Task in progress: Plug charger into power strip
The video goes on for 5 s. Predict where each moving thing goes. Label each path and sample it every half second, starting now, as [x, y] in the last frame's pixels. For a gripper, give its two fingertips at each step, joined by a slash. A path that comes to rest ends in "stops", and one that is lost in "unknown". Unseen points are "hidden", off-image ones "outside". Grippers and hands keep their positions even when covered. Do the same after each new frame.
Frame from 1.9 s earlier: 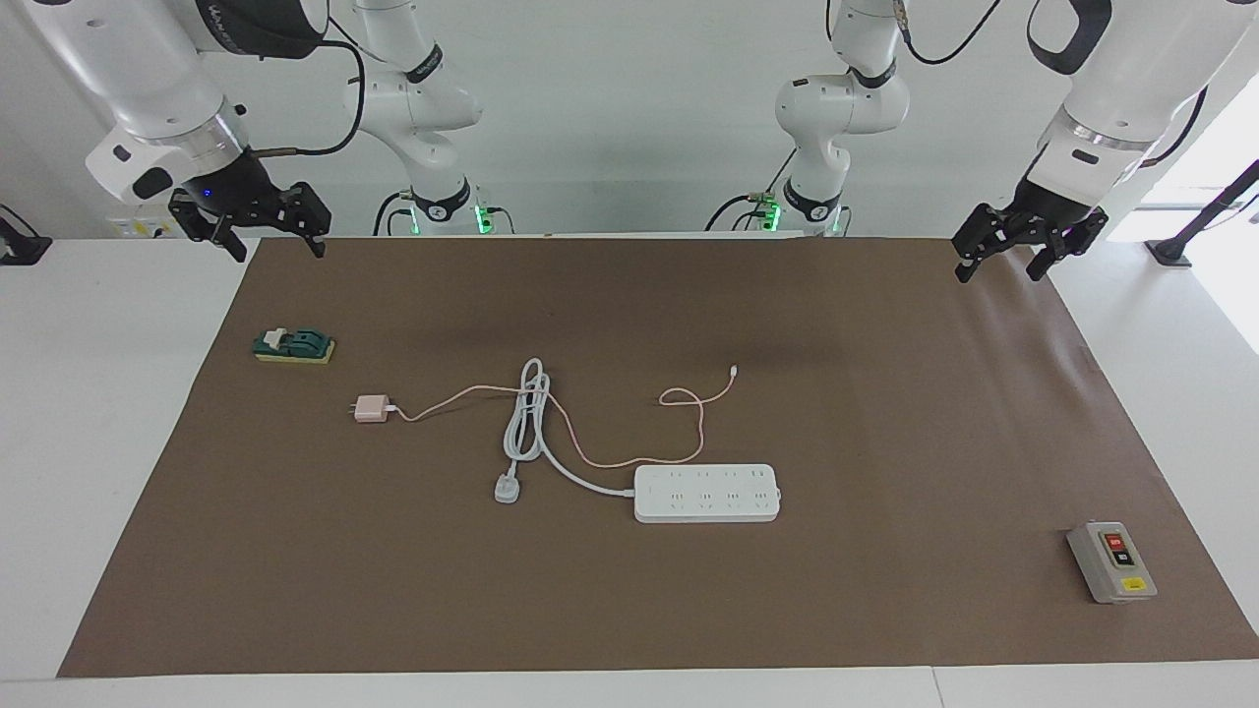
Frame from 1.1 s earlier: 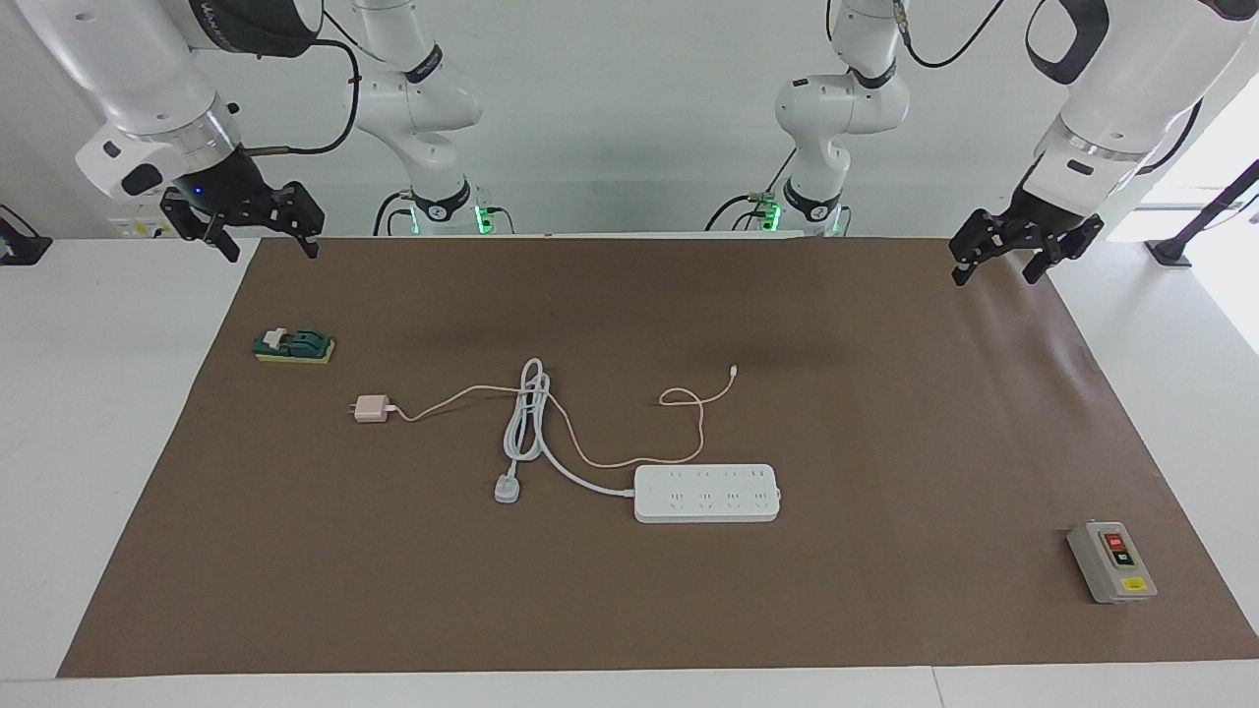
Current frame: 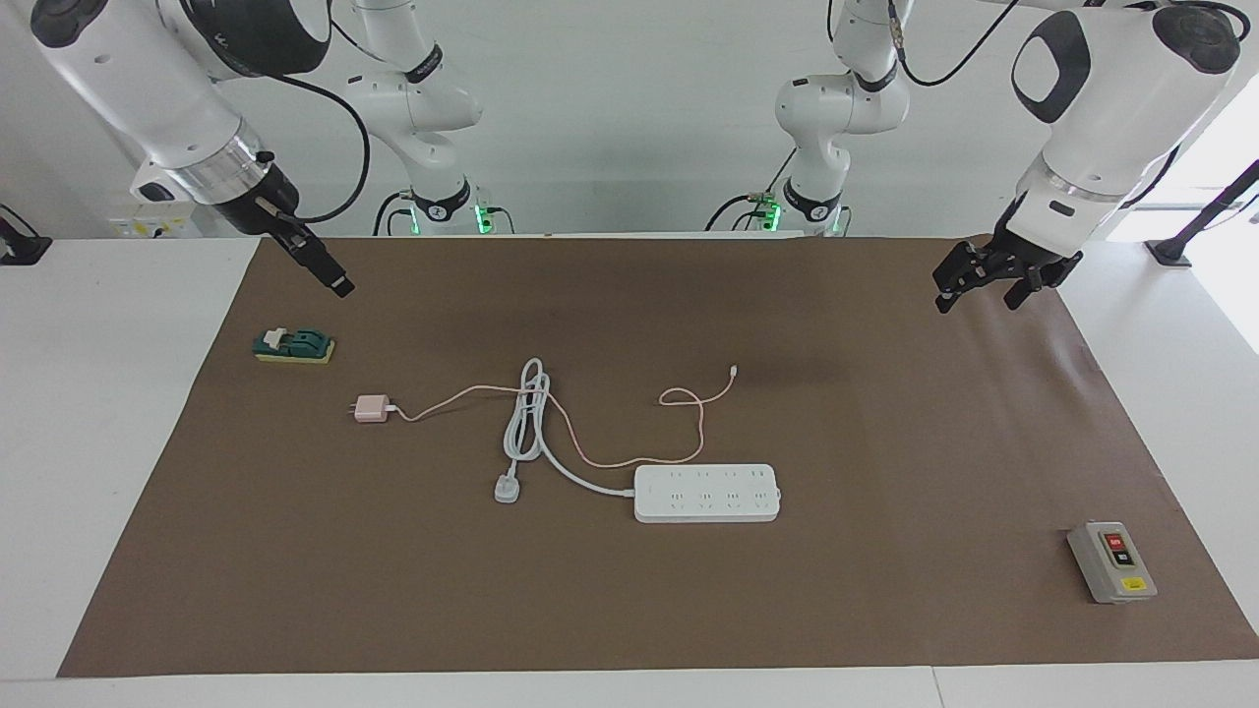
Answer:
pink charger with cable: [372, 409] [372, 409] [372, 409] [372, 409] [372, 409] [372, 409] [372, 409] [376, 409] [401, 400] [485, 337] [587, 302]
robot's left gripper: [946, 306]/[1009, 302] [901, 286]/[945, 299] [863, 290]/[870, 323] [831, 338]/[817, 369] [784, 338]/[770, 375] [750, 352]/[739, 393] [744, 363]/[735, 403] [734, 348]/[725, 386] [699, 345]/[690, 380] [683, 346]/[676, 381] [686, 349]/[678, 384]
robot's right gripper: [312, 257]/[347, 291] [364, 340]/[383, 383] [372, 367]/[380, 415] [344, 385]/[338, 435] [359, 383]/[353, 431] [363, 384]/[358, 430] [366, 387]/[361, 432] [372, 400]/[369, 423] [397, 393]/[395, 417] [485, 332]/[489, 355] [586, 296]/[592, 316]

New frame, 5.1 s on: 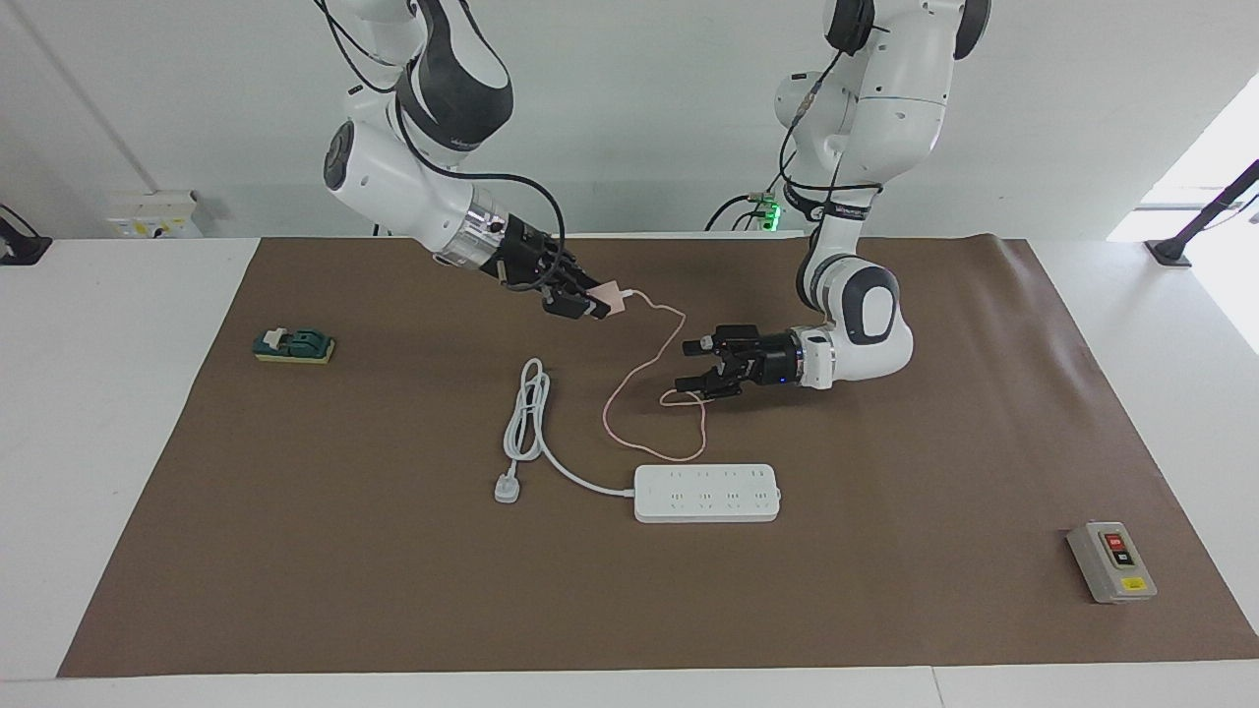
pink charger with cable: [608, 297] [638, 303] [643, 317] [648, 319] [645, 325] [659, 341] [673, 356] stops
robot's left gripper: [687, 351]/[679, 385] [708, 359]/[699, 394] [734, 344]/[723, 384] [732, 342]/[722, 381] [727, 344]/[716, 377] [716, 344]/[708, 376] [716, 344]/[707, 375] [709, 345]/[702, 376] [691, 346]/[689, 378] stops
robot's right gripper: [599, 292]/[605, 312] [642, 292]/[648, 311] [636, 312]/[640, 332] [642, 313]/[647, 333] [639, 317]/[641, 338] [654, 337]/[659, 359] [665, 348]/[671, 371] stops

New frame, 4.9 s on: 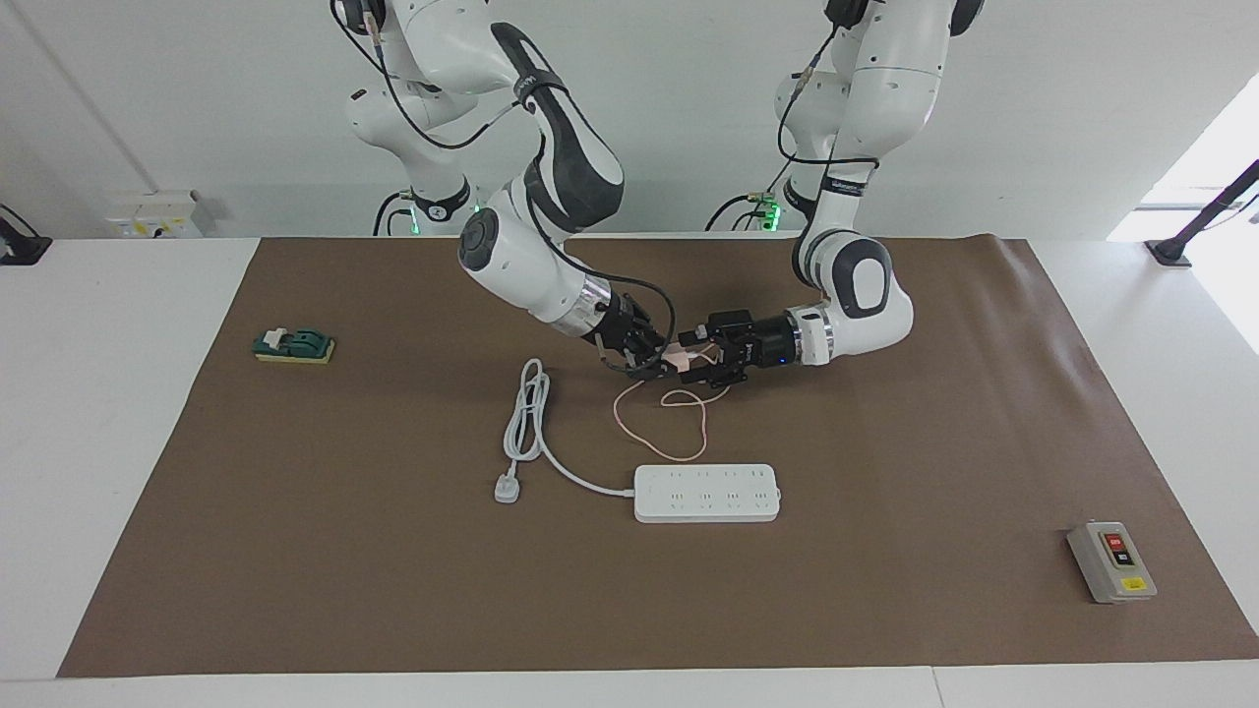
pink charger with cable: [677, 358] [677, 358] [677, 358] [677, 358] [677, 358] [679, 359] [726, 359] [833, 344] [946, 315] [1029, 297] [1052, 291]
robot's left gripper: [683, 343]/[683, 377] [682, 343]/[683, 378] [683, 340]/[683, 376] [679, 345]/[680, 374] [677, 361]/[677, 364] [680, 363]/[680, 364] [713, 365]/[714, 366] [841, 352]/[841, 353] [960, 318]/[961, 318] [1035, 303]/[1036, 303] [1061, 293]/[1062, 293]
robot's right gripper: [665, 349]/[672, 371] [665, 349]/[672, 372] [665, 349]/[672, 372] [665, 350]/[672, 372] [666, 349]/[672, 372] [668, 350]/[675, 372] [658, 336]/[672, 381] [611, 331]/[624, 375] [537, 330]/[547, 375] [454, 323]/[474, 358] [332, 277]/[372, 299]

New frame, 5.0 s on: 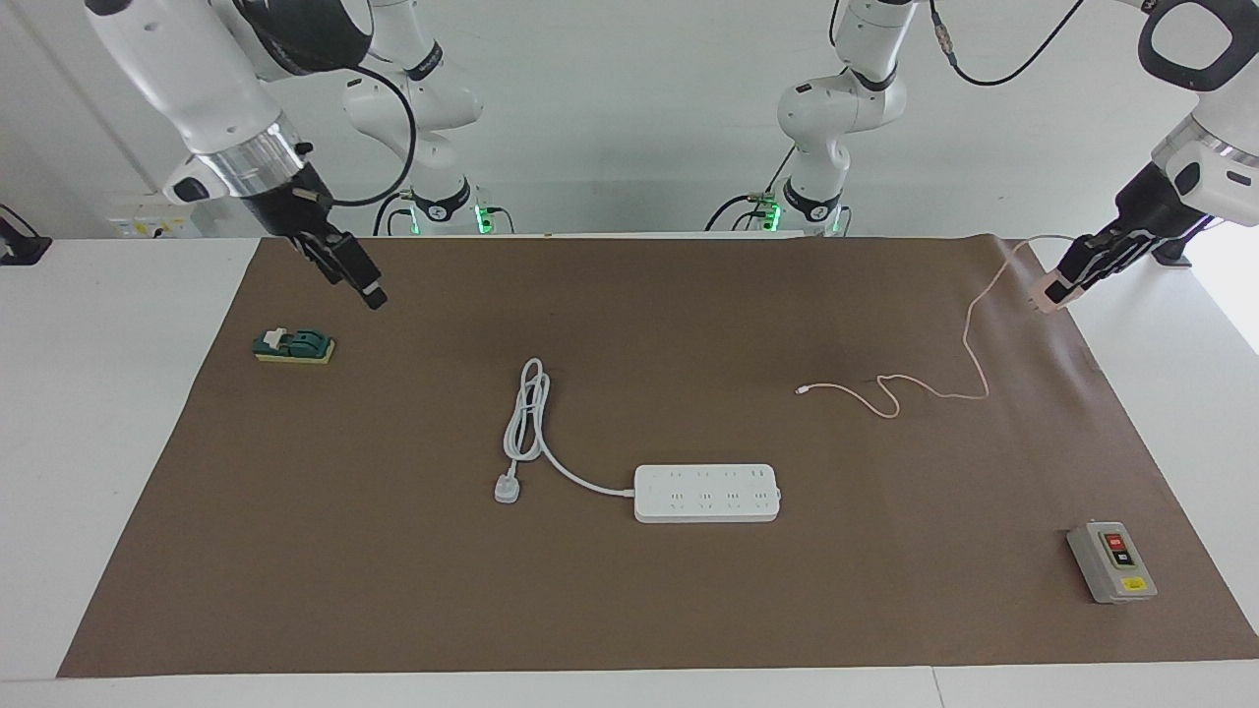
pink charger with cable: [1052, 291] [1040, 297] [1004, 305] [935, 335] [875, 372] [828, 408] [786, 417] [759, 437] [751, 449] [754, 453] [759, 457]
robot's left gripper: [1063, 293]/[1064, 293] [1053, 298]/[1053, 298] [1018, 305]/[1019, 305] [962, 327]/[962, 326] [890, 371]/[890, 370] [837, 406]/[837, 405] [790, 416]/[790, 415] [766, 435]/[766, 434] [761, 446]/[760, 445] [763, 449]/[763, 448] [772, 452]/[771, 451]
robot's right gripper: [343, 282]/[381, 305] [280, 231]/[340, 239] [287, 221]/[355, 219] [265, 217]/[340, 211] [248, 248]/[325, 243] [265, 262]/[338, 256] [268, 278]/[339, 271] [251, 277]/[323, 272] [247, 278]/[319, 277] [252, 286]/[324, 286] [257, 286]/[328, 286]

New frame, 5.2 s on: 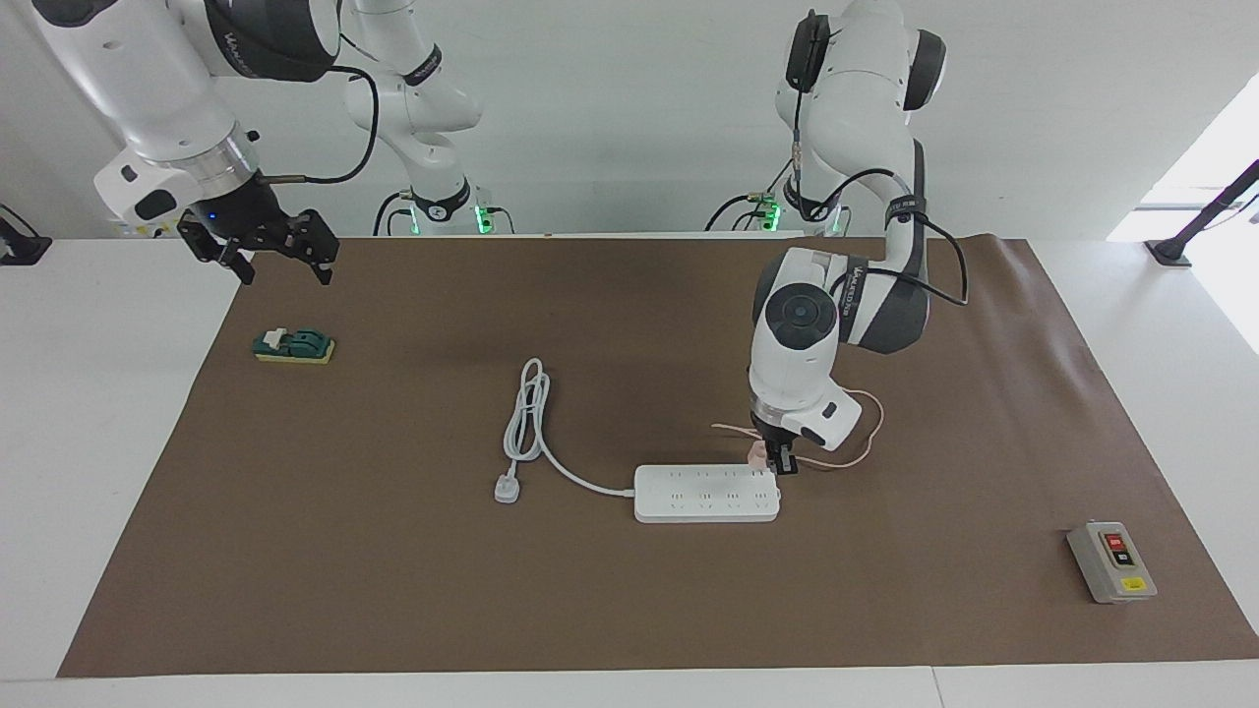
robot's left gripper: [772, 454]/[772, 453] [771, 460]/[770, 459] [770, 460]/[769, 459] [769, 461]/[769, 460] [769, 463]/[769, 462] [766, 465]/[766, 464] [766, 467]/[766, 466] [760, 481]/[756, 457] [770, 479]/[764, 426] [862, 422]/[864, 368] [996, 394]/[1019, 347]

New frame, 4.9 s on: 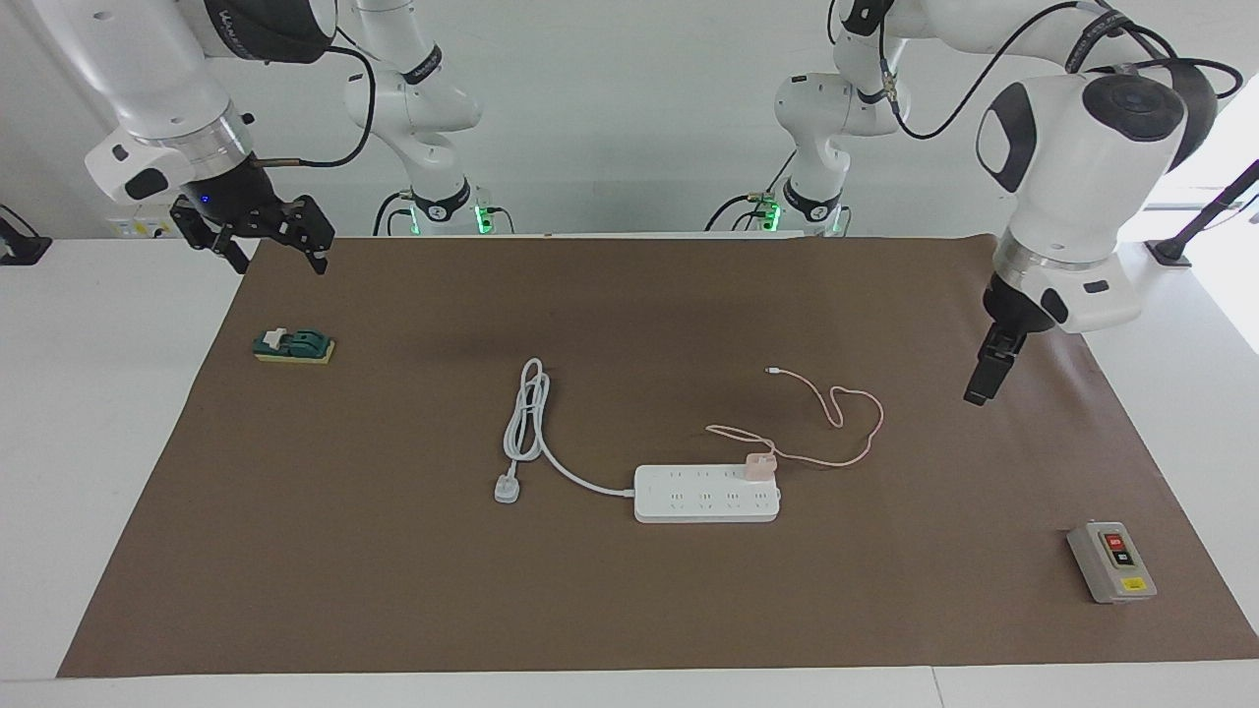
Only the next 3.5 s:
robot's left gripper: [972, 396]/[991, 348] [1087, 312]/[1130, 277] [1052, 239]/[1099, 210] [988, 255]/[1047, 237] [959, 259]/[1016, 250] [962, 260]/[1025, 258] [963, 264]/[1027, 261] [976, 265]/[1039, 260]

